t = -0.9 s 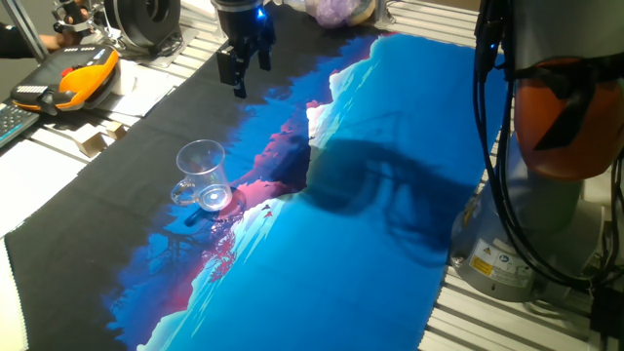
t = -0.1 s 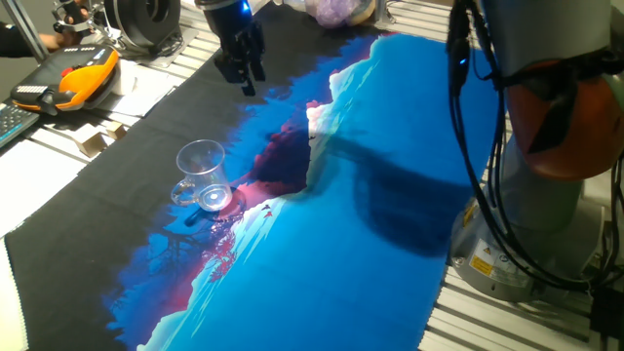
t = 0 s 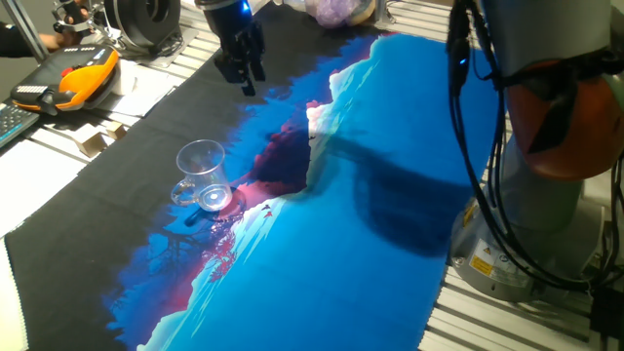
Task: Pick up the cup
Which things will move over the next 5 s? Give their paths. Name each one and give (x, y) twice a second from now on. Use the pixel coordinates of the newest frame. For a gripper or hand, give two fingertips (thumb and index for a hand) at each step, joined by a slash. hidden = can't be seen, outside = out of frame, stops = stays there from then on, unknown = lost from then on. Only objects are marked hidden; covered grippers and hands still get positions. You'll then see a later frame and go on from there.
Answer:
clear cup with handle: (202, 177) (202, 177) (202, 177) (202, 177) (202, 177) (202, 177) (202, 177) (202, 177) (202, 178) (210, 173) (210, 165)
black robot gripper: (250, 95)/(260, 80) (253, 89)/(258, 85) (253, 89)/(258, 85) (253, 90)/(257, 86) (249, 92)/(253, 88) (231, 109)/(242, 102) (209, 142)/(231, 130) (212, 152)/(233, 139) (215, 162)/(227, 154) (220, 147)/(225, 144) (219, 138)/(224, 136)
human hand: (76, 37)/(82, 33) (74, 37)/(80, 33) (65, 21)/(72, 20) (59, 8)/(66, 9) outside outside (51, 3)/(59, 3) (45, 9)/(54, 10) (35, 14)/(43, 16) (44, 7)/(52, 8) (42, 2)/(50, 3)

